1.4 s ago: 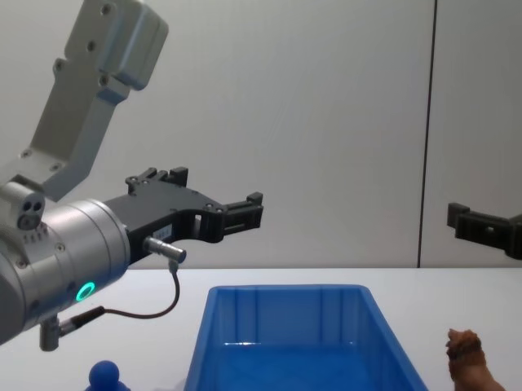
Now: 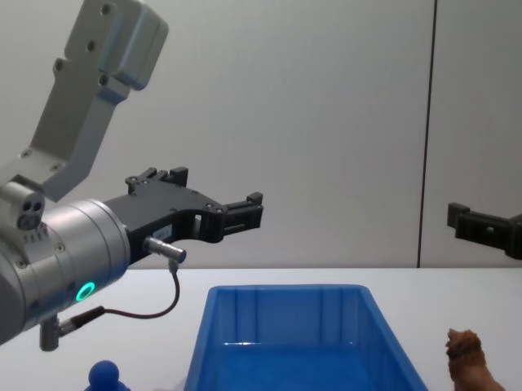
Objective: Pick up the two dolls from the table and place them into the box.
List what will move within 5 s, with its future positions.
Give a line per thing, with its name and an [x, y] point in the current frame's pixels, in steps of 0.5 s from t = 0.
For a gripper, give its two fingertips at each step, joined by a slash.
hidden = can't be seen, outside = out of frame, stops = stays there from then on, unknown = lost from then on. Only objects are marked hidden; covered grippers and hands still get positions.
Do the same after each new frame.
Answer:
pink pig figurine: hidden hidden hidden hidden hidden hidden hidden hidden hidden [419, 266] [357, 336]
right gripper: [454, 212]/[520, 195] [467, 229]/[520, 212] [479, 246]/[520, 229] [490, 263]/[520, 246] outside outside outside outside outside [409, 285]/[436, 276] [347, 285]/[395, 270]

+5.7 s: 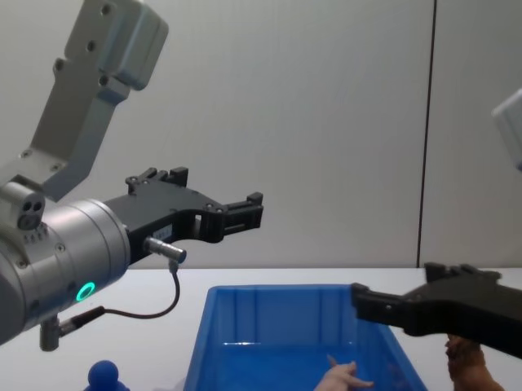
pink pig figurine: [339, 385] [339, 385] [339, 385] [339, 385] [339, 385] [339, 385] [339, 385] [339, 385] [328, 387] [324, 385] [324, 385]
brown lion figurine: [476, 376] [476, 376] [476, 376] [476, 376] [477, 376] [475, 366] [451, 317] [395, 266] [325, 326] [272, 362] [277, 362]
right gripper: [357, 292]/[433, 270] [420, 315]/[482, 293] [473, 342]/[520, 321] [474, 378]/[520, 360] [466, 389]/[515, 383] [469, 383]/[496, 379] [447, 340]/[474, 332] [392, 290]/[419, 282] [333, 290]/[373, 280] [316, 294]/[383, 278] [386, 282]/[463, 270]

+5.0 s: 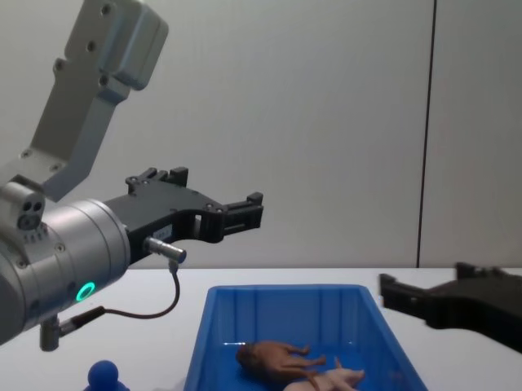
blue rounded toy: [106, 389] [106, 389] [106, 389] [106, 389] [106, 389] [104, 388] [102, 382] [123, 351] [178, 296] [233, 242] hidden
left gripper: [181, 173]/[256, 199] [176, 178]/[252, 204] [143, 224]/[218, 248] [110, 271]/[185, 293] [77, 318]/[151, 337] [82, 351]/[135, 364] [88, 359]/[121, 366] [110, 329]/[141, 334] [165, 272]/[196, 278] [220, 215]/[251, 221] [252, 201]/[296, 212]
right gripper: [386, 282]/[463, 270] [438, 280]/[519, 270] [445, 280]/[520, 270] [453, 279]/[520, 270] [460, 279]/[520, 270] stops

